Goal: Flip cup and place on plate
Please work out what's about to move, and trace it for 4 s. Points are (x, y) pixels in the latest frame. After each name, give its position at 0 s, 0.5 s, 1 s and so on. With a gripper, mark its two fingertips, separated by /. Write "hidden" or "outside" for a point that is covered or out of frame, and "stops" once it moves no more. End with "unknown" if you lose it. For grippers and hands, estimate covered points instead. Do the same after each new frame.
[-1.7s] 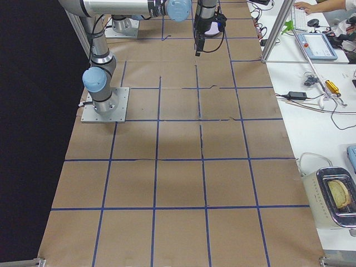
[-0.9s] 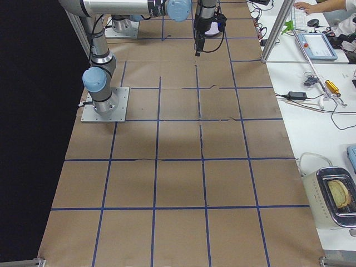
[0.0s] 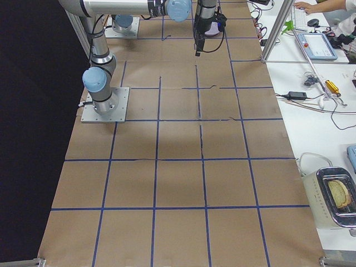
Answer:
right gripper: (211, 12)/(211, 9) (212, 20)/(212, 17) (212, 26)/(212, 23) (212, 27)/(212, 22) (212, 26)/(211, 21) (210, 20)/(209, 15) (207, 14)/(207, 10) outside outside

